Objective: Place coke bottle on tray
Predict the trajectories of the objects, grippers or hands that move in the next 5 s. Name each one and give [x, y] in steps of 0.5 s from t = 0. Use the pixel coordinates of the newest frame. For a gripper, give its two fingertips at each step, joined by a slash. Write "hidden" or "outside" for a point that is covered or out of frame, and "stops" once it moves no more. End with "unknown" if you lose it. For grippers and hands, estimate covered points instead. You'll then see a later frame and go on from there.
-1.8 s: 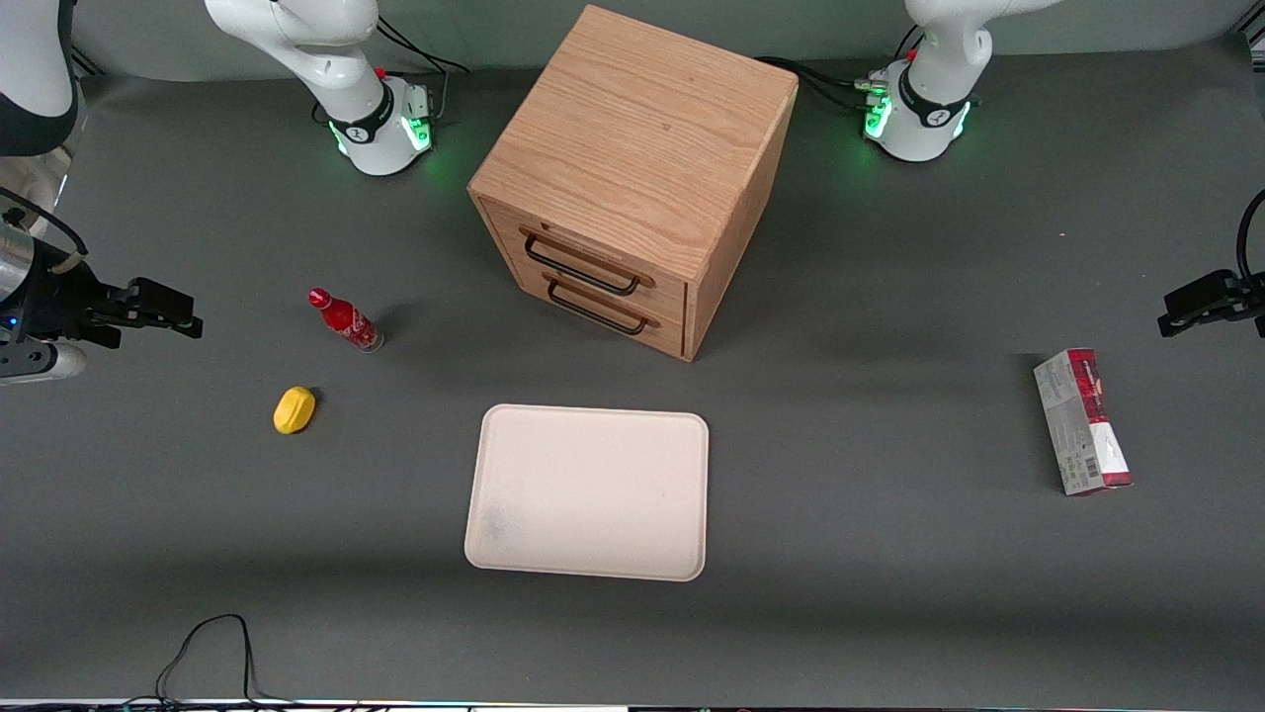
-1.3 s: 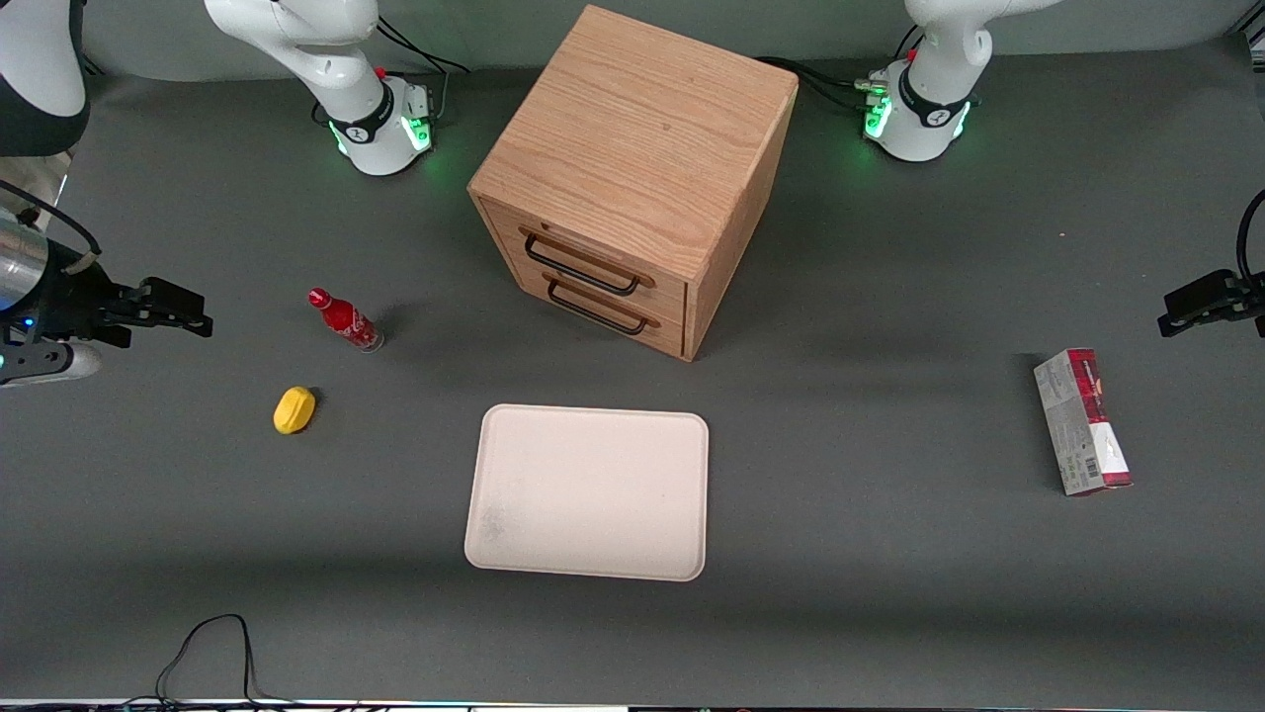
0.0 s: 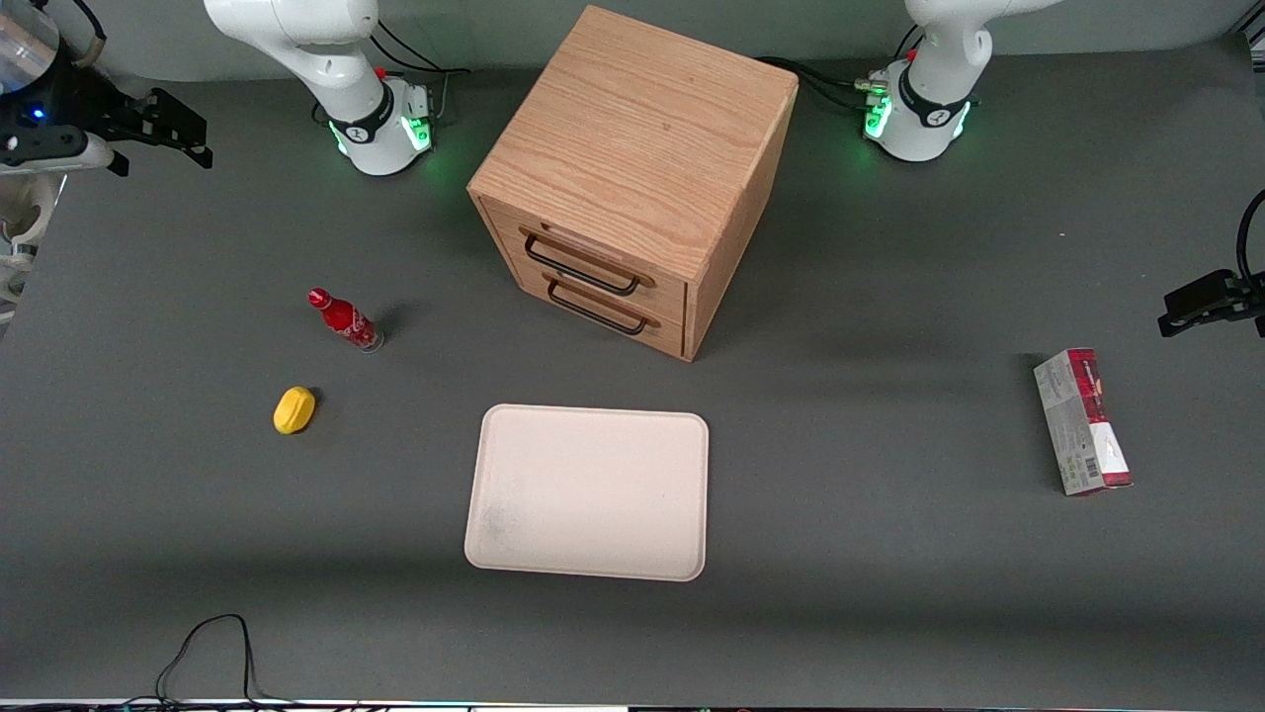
red coke bottle: [348, 320] [348, 320] [348, 320] [348, 320] [348, 320] [348, 320] [348, 320] [342, 320] [320, 320] [281, 332] [280, 358]
gripper: [132, 170]/[208, 163] [200, 228]/[264, 221] [254, 265]/[313, 258] [279, 287]/[334, 280] [290, 299]/[344, 292] [294, 298]/[346, 292] [316, 299]/[334, 297] [316, 300]/[334, 298] [290, 298]/[309, 296] [234, 309]/[256, 308] [227, 332]/[250, 332]

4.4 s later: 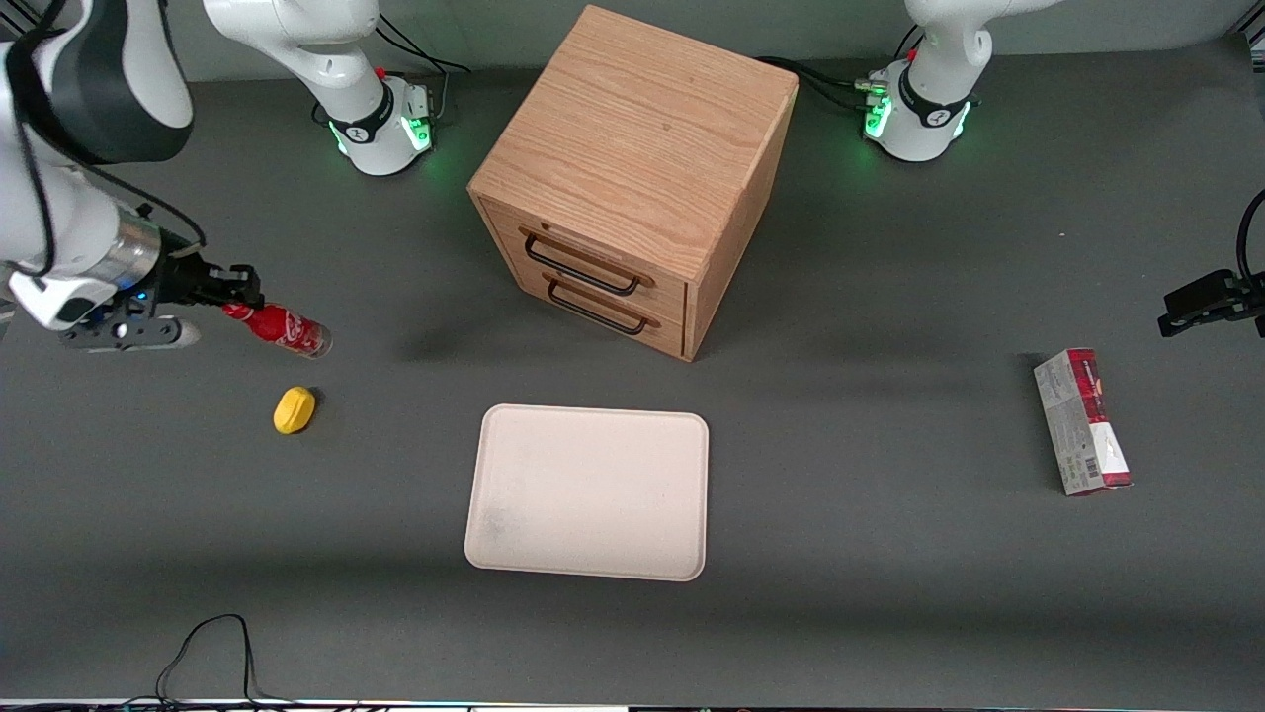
red coke bottle: [283, 328] [273, 352] [379, 411] [482, 467] [499, 495] [496, 515] [482, 514] stops
gripper: [240, 304]/[261, 302] [222, 329]/[245, 329] [323, 390]/[346, 391] [451, 451]/[471, 455] [471, 477]/[490, 481] [470, 494]/[489, 499] [454, 497]/[488, 506] [440, 493]/[498, 507] [425, 478]/[485, 491] [325, 426]/[391, 426] [204, 332]/[274, 324]

